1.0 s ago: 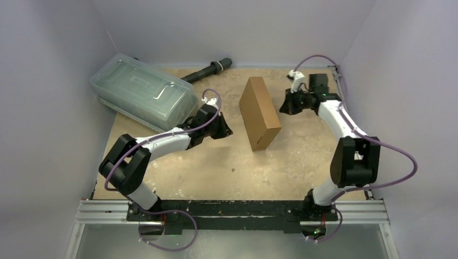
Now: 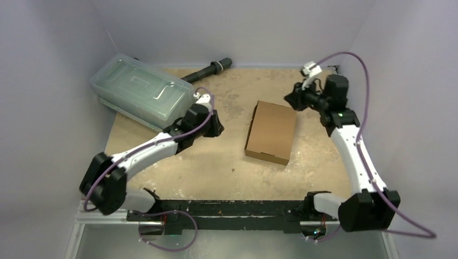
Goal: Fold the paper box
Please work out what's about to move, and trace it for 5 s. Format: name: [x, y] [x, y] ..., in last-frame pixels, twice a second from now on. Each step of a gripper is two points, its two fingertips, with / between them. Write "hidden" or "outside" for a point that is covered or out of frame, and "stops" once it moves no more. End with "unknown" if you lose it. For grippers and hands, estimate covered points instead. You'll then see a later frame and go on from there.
brown cardboard box: [271, 132] [272, 132] [273, 131] [272, 130] [271, 128] [266, 120] [267, 119] [263, 119] [256, 120] [249, 123] [248, 130]
robot's left gripper: [219, 128]/[222, 128] [247, 129]/[256, 130] [255, 127]/[256, 127] [250, 127]/[251, 127] [249, 126]/[249, 126] [248, 135]/[249, 135] [255, 138]/[255, 137] [255, 137]/[256, 137] [248, 135]/[249, 135] [230, 132]/[232, 132] [199, 129]/[215, 130]
robot's right gripper: [283, 98]/[286, 96] [304, 122]/[307, 122] [299, 128]/[305, 129] [295, 126]/[305, 130] [291, 124]/[294, 130] [285, 122]/[284, 124] [278, 119]/[277, 119] [272, 119]/[272, 117] [254, 121]/[259, 115] [252, 124]/[259, 117] [279, 119]/[295, 108]

